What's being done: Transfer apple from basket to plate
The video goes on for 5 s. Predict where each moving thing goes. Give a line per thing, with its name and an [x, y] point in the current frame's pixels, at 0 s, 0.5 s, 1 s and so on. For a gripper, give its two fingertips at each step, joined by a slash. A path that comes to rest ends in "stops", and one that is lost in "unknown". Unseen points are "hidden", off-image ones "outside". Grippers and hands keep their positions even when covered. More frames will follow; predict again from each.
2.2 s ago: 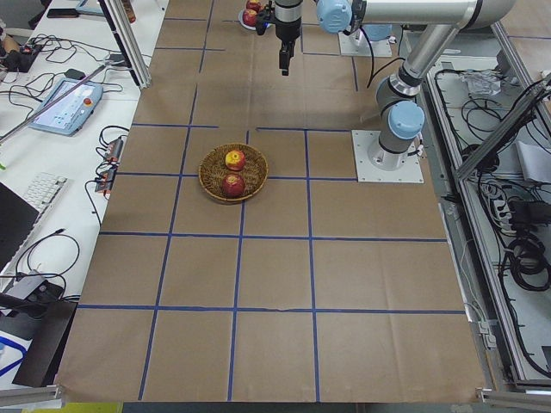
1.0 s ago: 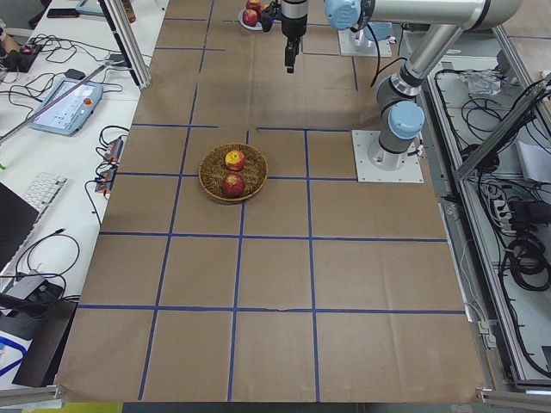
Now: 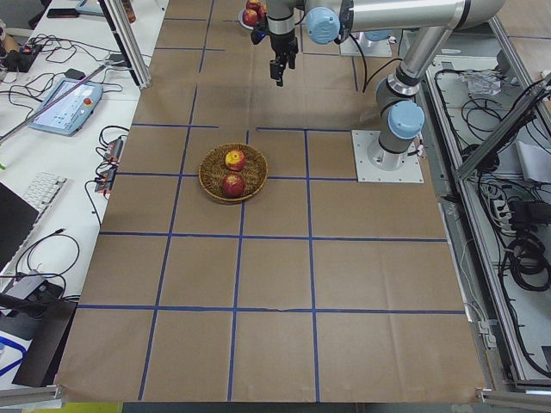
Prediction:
yellow-red apple: [235, 160] [235, 160] [235, 160] [235, 160] [235, 160] [236, 160] [235, 159] [233, 157] [234, 147] [241, 118] [249, 90]
robot's left gripper: [282, 85]/[293, 69] [261, 112]/[275, 97] [239, 137]/[256, 123] [225, 151]/[243, 138] [222, 159]/[240, 146] [225, 163]/[242, 151] [227, 166]/[242, 155] [228, 165]/[238, 157] [226, 155]/[235, 146] [234, 120]/[240, 111] [248, 88]/[250, 79]

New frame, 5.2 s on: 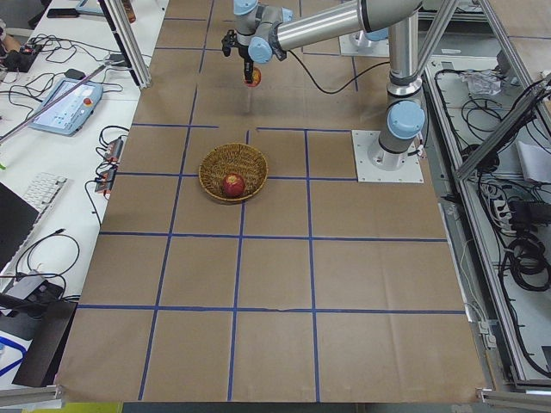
robot's left gripper: [251, 82]/[252, 73] [249, 82]/[250, 73] [248, 85]/[249, 77] [248, 86]/[250, 75] [247, 82]/[249, 67] [245, 74]/[249, 59] [258, 69]/[262, 53] [266, 64]/[270, 47] [268, 64]/[272, 48] stops
robot's right gripper: outside outside outside outside outside outside outside [257, 19]/[260, 8] [251, 54]/[255, 43] [246, 78]/[250, 65] [251, 88]/[254, 75]

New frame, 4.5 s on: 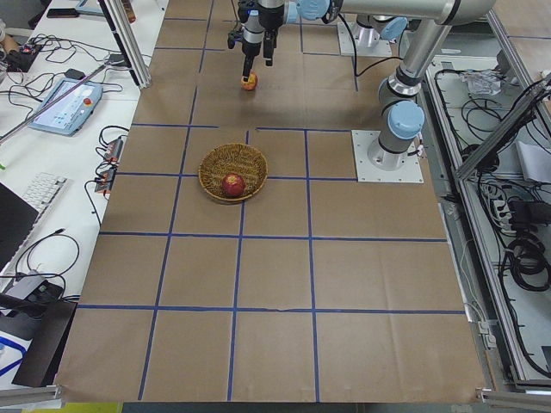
yellow-red apple: [250, 81] [249, 81] [248, 79] [242, 58] [243, 23] hidden hidden hidden hidden hidden hidden
robot's right gripper: [246, 79]/[250, 67] [251, 88]/[254, 75] [250, 85]/[252, 77] [244, 68]/[246, 61] [246, 25]/[248, 18] [256, 2]/outside [256, 0]/outside [258, 4]/outside [259, 4]/outside [259, 3]/outside outside

